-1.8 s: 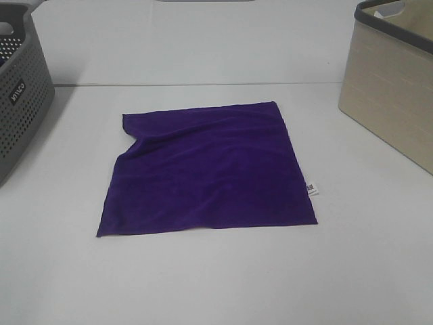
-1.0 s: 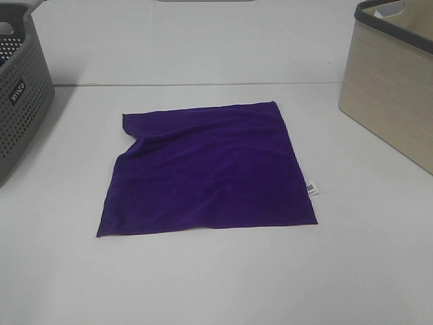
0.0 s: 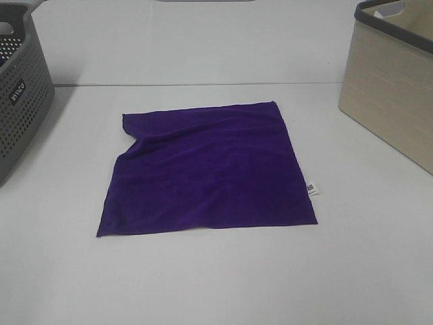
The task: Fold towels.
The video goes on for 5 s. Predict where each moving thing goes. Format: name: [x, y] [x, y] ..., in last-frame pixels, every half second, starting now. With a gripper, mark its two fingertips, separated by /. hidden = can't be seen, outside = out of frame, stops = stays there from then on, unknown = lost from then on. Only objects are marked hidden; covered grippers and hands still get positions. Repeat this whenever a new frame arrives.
left gripper: outside outside outside outside outside outside [101, 219]/[58, 225] [101, 215]/[61, 224] [107, 212]/[70, 223] [138, 212]/[102, 225] [165, 219]/[151, 224]
right gripper: outside outside outside outside outside outside [322, 182]/[356, 197] [317, 188]/[349, 204] [309, 194]/[338, 212] [296, 196]/[323, 210] [292, 202]/[302, 207]

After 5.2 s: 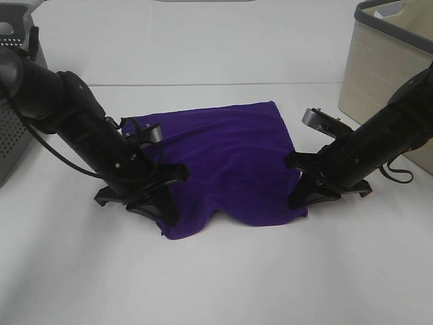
purple towel: [218, 166] [212, 164] [208, 147] [206, 134] [206, 147] [206, 147] [206, 147] [214, 147] [228, 146] [236, 145] [200, 143]
left gripper: [176, 222]/[171, 224] [158, 206]/[154, 209] [145, 153]/[141, 155] [144, 121]/[140, 124] [149, 143]/[141, 144] [142, 140]/[103, 139] [123, 135]/[88, 146] [152, 140]/[119, 156] [181, 143]/[156, 153] [174, 146]/[170, 149] [158, 121]/[153, 123]
right gripper: [290, 204]/[294, 207] [291, 182]/[295, 184] [290, 127]/[294, 129] [283, 95]/[287, 97] [279, 128]/[288, 130] [270, 131]/[307, 135] [273, 118]/[313, 123] [275, 122]/[315, 128] [277, 127]/[317, 133] [280, 133]/[319, 140] [282, 135]/[322, 142]

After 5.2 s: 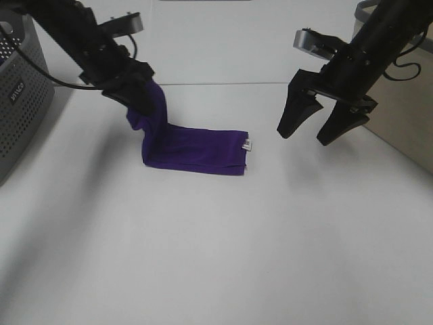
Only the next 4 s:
purple towel: [185, 143] [203, 149] [207, 146] stops
left gripper: [151, 110]/[147, 113] [213, 137]/[207, 139] [249, 122]/[218, 123] outside outside outside outside outside outside
right gripper: [283, 136]/[323, 144] [291, 99]/[333, 106] [296, 81]/[338, 88] outside outside outside outside outside outside

